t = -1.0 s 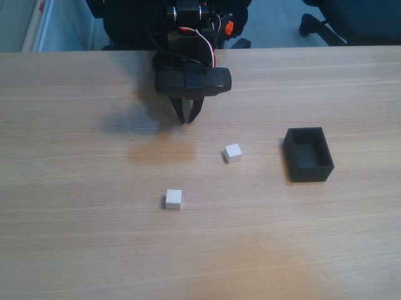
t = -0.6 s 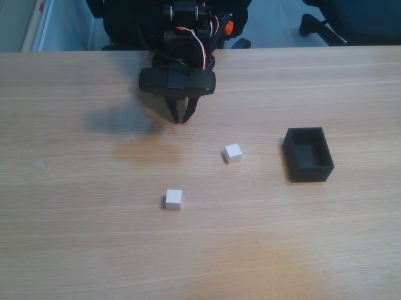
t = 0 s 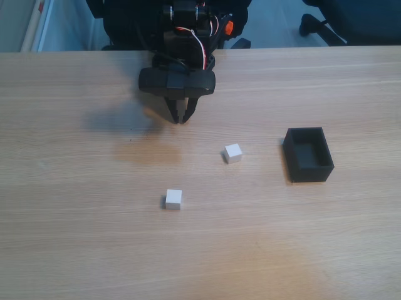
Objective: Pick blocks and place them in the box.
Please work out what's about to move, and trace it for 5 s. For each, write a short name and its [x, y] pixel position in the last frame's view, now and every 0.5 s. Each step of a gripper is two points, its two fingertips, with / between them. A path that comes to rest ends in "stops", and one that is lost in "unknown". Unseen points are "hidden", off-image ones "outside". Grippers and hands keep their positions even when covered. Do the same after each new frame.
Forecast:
white cube: [233, 153] [233, 153] [233, 153] [233, 153] [233, 153] [233, 153] [233, 153] [233, 153] [237, 149] [299, 137] [300, 146]
gripper: [180, 122]/[180, 122] [180, 122]/[180, 122] [180, 123]/[180, 123] [188, 120]/[198, 121] [208, 127]/[228, 127] [222, 143]/[247, 140] [226, 153]/[250, 149] [227, 161]/[245, 158] [236, 156]/[243, 155] [298, 145]/[305, 142] [318, 135]/[326, 130]

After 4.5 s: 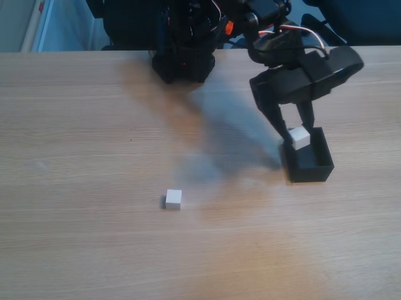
white cube: [299, 137] [300, 146] [301, 154] [302, 157] stops
white cube: [174, 199] [174, 199] [174, 199] [174, 199] [174, 199] [174, 199] [174, 199] [172, 201] [215, 167] [312, 115] [316, 124]
gripper: [298, 145]/[305, 142] [318, 135]/[326, 130] [293, 140]/[310, 133] [197, 149]/[226, 148] [168, 175]/[198, 180] [164, 186]/[189, 192] [168, 200]/[191, 206] [171, 202]/[178, 204] [212, 172]/[220, 173] [318, 114]/[325, 110] [313, 128]/[321, 123]

